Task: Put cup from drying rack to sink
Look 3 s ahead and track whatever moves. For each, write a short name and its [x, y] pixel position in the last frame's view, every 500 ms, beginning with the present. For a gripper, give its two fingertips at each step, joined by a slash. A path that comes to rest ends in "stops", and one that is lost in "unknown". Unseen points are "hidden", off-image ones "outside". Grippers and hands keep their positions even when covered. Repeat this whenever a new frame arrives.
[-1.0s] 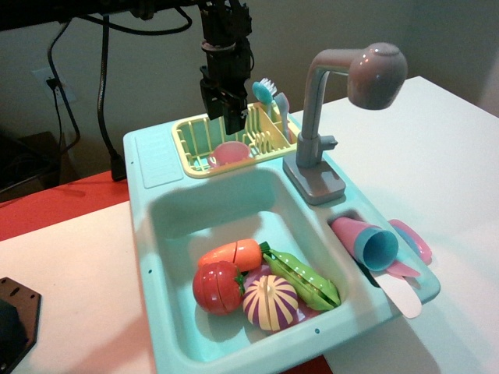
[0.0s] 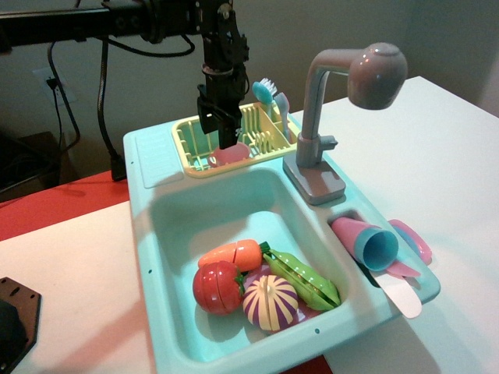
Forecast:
pink translucent cup: [231, 158] [230, 158] [224, 160] [226, 150] [235, 117] [237, 152] [229, 198]
black robot gripper: [228, 148]/[216, 131] [225, 157]/[214, 143] [221, 154]/[218, 150] [222, 143]/[219, 140] [228, 109]/[225, 105] [231, 142]/[228, 136] [222, 185]/[219, 179]

